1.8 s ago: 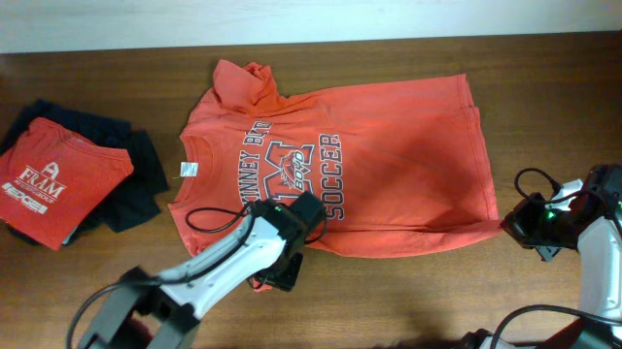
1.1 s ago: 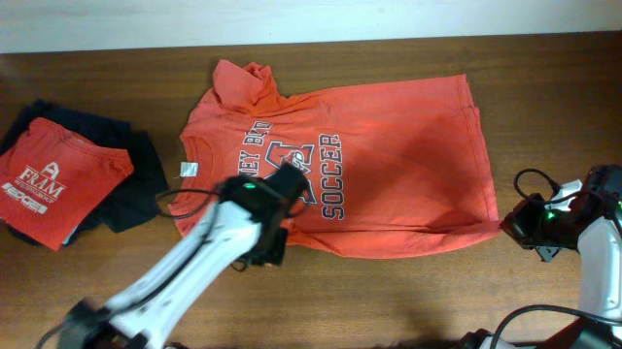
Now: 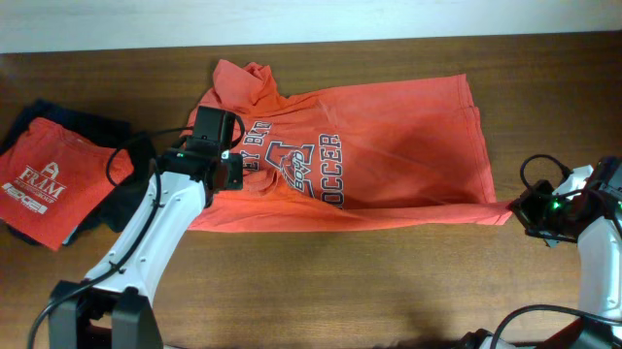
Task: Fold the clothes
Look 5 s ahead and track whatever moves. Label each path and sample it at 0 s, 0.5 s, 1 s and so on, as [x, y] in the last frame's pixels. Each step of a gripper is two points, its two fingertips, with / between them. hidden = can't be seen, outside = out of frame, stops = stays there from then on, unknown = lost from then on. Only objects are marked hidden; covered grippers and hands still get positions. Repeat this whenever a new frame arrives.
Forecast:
robot's left gripper: [218, 171]/[218, 171] [217, 162]/[217, 162] [183, 169]/[230, 167] [214, 177]/[246, 183] [219, 148]/[219, 148] [202, 158]/[235, 161] [202, 161]/[235, 164] [202, 160]/[235, 163] [202, 160]/[235, 163] [201, 165]/[239, 167] [200, 171]/[238, 174]
robot's right gripper: [511, 206]/[512, 206] [514, 205]/[514, 206] [506, 198]/[521, 219] [506, 202]/[519, 220] [506, 202]/[519, 220] [504, 198]/[519, 216] [474, 195]/[496, 211] [471, 199]/[490, 213] [468, 191]/[484, 203] [503, 180]/[528, 194] [489, 191]/[508, 204]

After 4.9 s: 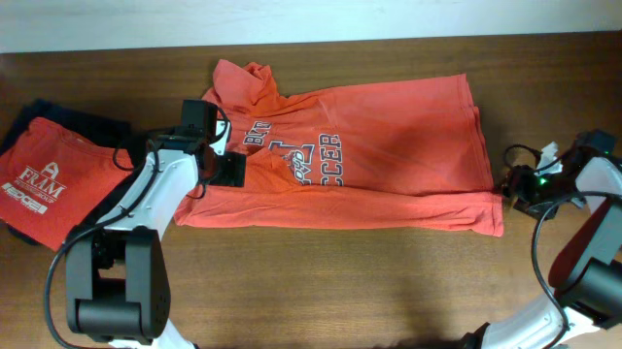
red-orange soccer T-shirt: [339, 157] [339, 157] [339, 155] [338, 153] [338, 152] [338, 152] [338, 152] [335, 152] [330, 151] [326, 149] [319, 148]
robot's left gripper: [200, 170]/[238, 173] [200, 172]/[238, 175] [200, 172]/[238, 175] [206, 169]/[233, 171] [203, 152]/[243, 158] [210, 168]/[233, 174] [204, 175]/[219, 177] [206, 178]/[212, 178] [193, 179]/[207, 179] [197, 182]/[197, 182] [180, 177]/[180, 177]
robot's right gripper: [492, 191]/[513, 205] [487, 193]/[491, 195] [496, 173]/[496, 174] [498, 152]/[498, 152] [497, 153]/[498, 153] [497, 155]/[497, 155] [497, 156]/[498, 156] [497, 156]/[497, 156] [498, 158]/[499, 159] [499, 159]/[499, 159] [492, 159]/[516, 175]

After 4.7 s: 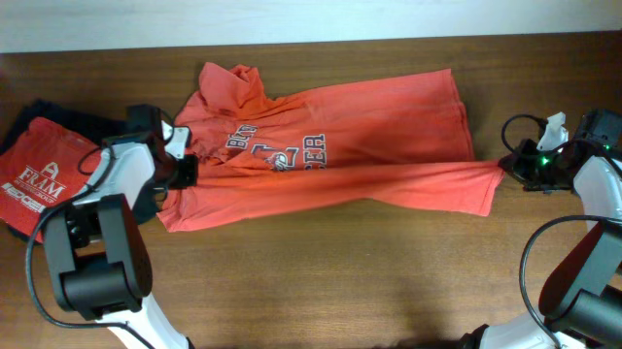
robot's left gripper: [187, 179]/[187, 179] [179, 177]/[179, 177] [179, 178]/[179, 178] [179, 179]/[179, 179] [159, 161]/[182, 158] [169, 194]/[186, 190] [183, 226]/[193, 223] [186, 221]/[186, 221] [186, 220]/[186, 220] [176, 222]/[176, 222] [174, 204]/[184, 202]
robot's right gripper: [501, 163]/[502, 163] [489, 168]/[511, 184] [455, 206]/[471, 216] [472, 212]/[473, 212] [463, 208]/[484, 220] [466, 208]/[484, 224] [462, 213]/[481, 231] [458, 220]/[474, 236] [463, 213]/[469, 218] [479, 214]/[480, 215] [476, 210]/[488, 219]

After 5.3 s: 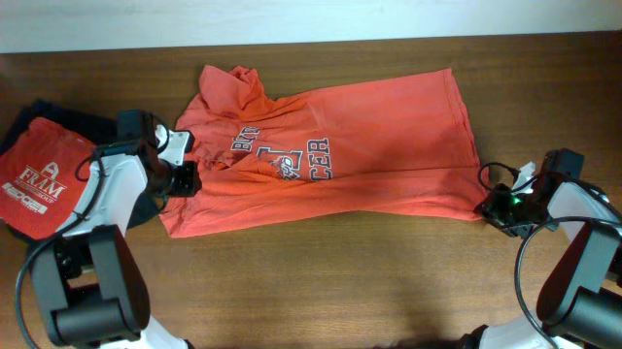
robot's left gripper: [188, 184]/[198, 184] [186, 179]/[199, 179] [191, 185]/[191, 185] [166, 170]/[166, 170] [158, 174]/[170, 172] [174, 171]/[174, 171] [214, 167]/[226, 169] [222, 167]/[231, 170] [227, 163]/[227, 163] [227, 163]/[227, 163] [216, 145]/[216, 145]
robot's right gripper: [475, 211]/[487, 220] [475, 211]/[487, 220] [475, 211]/[487, 220] [480, 219]/[487, 225] [471, 190]/[487, 201] [442, 177]/[444, 179] [431, 164]/[438, 168] [429, 188]/[442, 196] [427, 215]/[440, 224] [447, 224]/[448, 224] [459, 230]/[465, 233]

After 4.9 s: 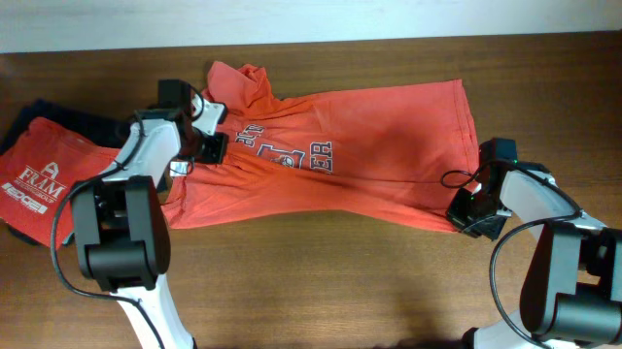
red-orange soccer T-shirt: [328, 154] [328, 155] [328, 155] [322, 157] [315, 161] [314, 161] [316, 161] stops
robot's left gripper: [219, 151]/[219, 151] [197, 147]/[213, 148] [184, 190]/[202, 188] [187, 208]/[187, 208] [160, 210]/[160, 210] [160, 209]/[160, 209] [160, 208]/[160, 208] [142, 192]/[161, 186] [191, 123]/[212, 123] [228, 132]/[246, 135] [240, 135]/[257, 138]
robot's right gripper: [459, 230]/[462, 231] [458, 229]/[482, 242] [452, 228]/[478, 242] [450, 228]/[477, 242] [461, 228]/[488, 242] [469, 184]/[490, 195] [463, 196]/[465, 197] [488, 195]/[494, 199] [473, 161]/[491, 174] stops

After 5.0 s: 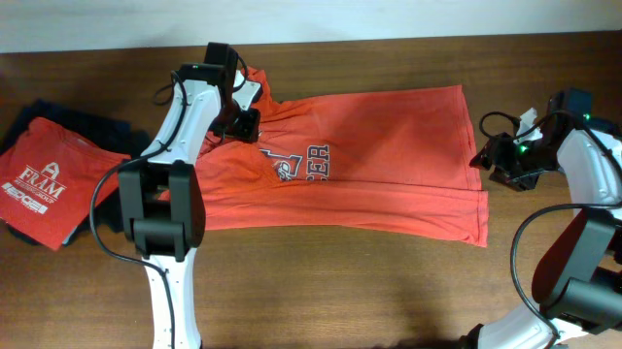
robot's left gripper: [240, 135]/[257, 138] [261, 134]/[261, 134] [243, 135]/[258, 139] [145, 105]/[179, 97] [207, 61]/[244, 66] [215, 67]/[239, 72] [233, 57]/[234, 57] [231, 107]/[232, 107] [230, 90]/[230, 90] [234, 144]/[234, 144] [221, 157]/[231, 157]
robot's right gripper: [471, 163]/[489, 176] [471, 164]/[489, 177] [470, 166]/[489, 179] [470, 160]/[492, 174] [453, 148]/[474, 159] [437, 149]/[458, 159] [438, 153]/[460, 163] [438, 155]/[460, 165] [438, 158]/[460, 168] [438, 158]/[460, 168] [439, 144]/[463, 153]

